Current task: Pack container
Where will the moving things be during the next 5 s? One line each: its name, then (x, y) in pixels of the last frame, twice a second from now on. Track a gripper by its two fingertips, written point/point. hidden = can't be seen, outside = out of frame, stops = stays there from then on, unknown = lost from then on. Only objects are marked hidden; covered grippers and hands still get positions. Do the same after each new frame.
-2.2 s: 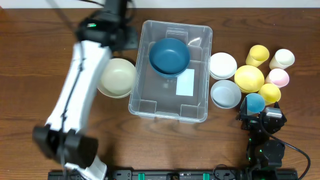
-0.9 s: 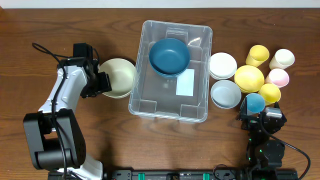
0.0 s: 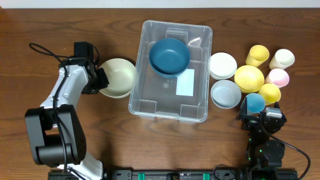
large cream bowl: (117, 78) (113, 78) (100, 66) (103, 43) (127, 35) (148, 45) (170, 55) stops
robot's left gripper: (96, 88)/(103, 85) (93, 87)/(93, 87) (80, 74)/(80, 73) (75, 56)/(76, 56) (125, 36)/(126, 36) (149, 44)/(150, 44) (145, 44)/(155, 43) (89, 39)/(100, 34) (33, 64)/(49, 51) (41, 74)/(53, 64) (63, 85)/(64, 84)

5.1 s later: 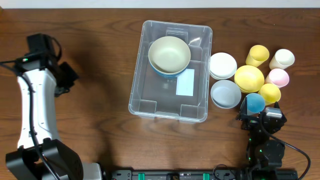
robot's left gripper: (69, 85)/(69, 85) (106, 83)/(106, 83) (119, 85)/(119, 85) (125, 89)/(125, 89) (128, 89)/(129, 89) (131, 89)/(131, 89) (132, 87)/(133, 87) (95, 69)/(106, 66) (46, 74)/(70, 62) stops

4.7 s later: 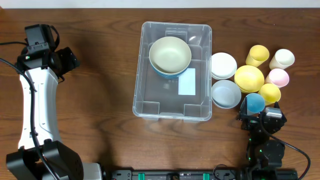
robot's right gripper: (245, 98)/(274, 103) (245, 98)/(274, 103) (245, 98)/(274, 103) (246, 98)/(275, 103) (255, 95)/(283, 104) (281, 84)/(313, 98) (291, 78)/outside (281, 105)/(300, 120) (282, 110)/(290, 117) (273, 99)/(283, 105) (260, 105)/(269, 110)

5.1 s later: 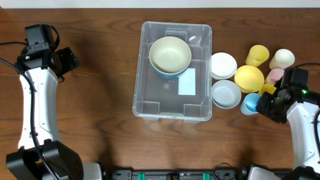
light blue cup: (253, 104) (252, 105) (251, 101) (260, 61) (191, 58) (174, 62) (164, 69) (163, 84) (156, 78) (151, 89) (150, 85)
robot's right gripper: (258, 108)/(267, 113) (256, 111)/(261, 113) (261, 109)/(261, 109) (269, 61)/(269, 61) (196, 56)/(196, 56) (181, 56)/(181, 56) (170, 64)/(170, 64) (170, 78)/(170, 78) (165, 69)/(165, 69) (158, 82)/(158, 82) (156, 85)/(163, 78)

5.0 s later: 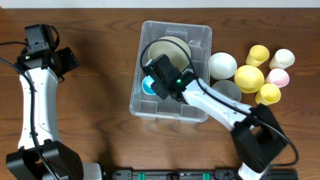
yellow cup: (268, 94) (268, 94) (268, 94) (268, 94) (268, 94) (266, 95) (235, 89) (181, 68) (163, 70) (154, 77) (149, 82)
robot's right gripper: (156, 85)/(163, 78) (183, 65)/(195, 59) (288, 78)/(303, 85) (291, 88)/(301, 96) (276, 94)/(284, 99) (275, 100)/(275, 100) (263, 81)/(263, 81) (192, 56)/(192, 56) (158, 75)/(158, 75) (172, 69)/(182, 63) (283, 61)/(298, 67)

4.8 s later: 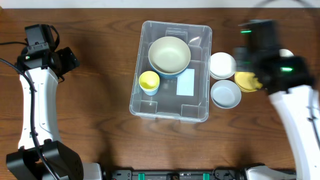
pink cup: hidden hidden (277, 80) (277, 80) (272, 83) (263, 60) (189, 60) (154, 76) (150, 80) stops
robot's right gripper: (244, 55)/(259, 56) (298, 73)/(313, 83) (283, 78)/(295, 86) (278, 80)/(288, 87) (281, 87)/(281, 87) (279, 62)/(279, 62) (188, 52)/(188, 52) (162, 70)/(162, 70) (157, 74)/(165, 68) (181, 64)/(192, 59) (277, 56)/(292, 61)

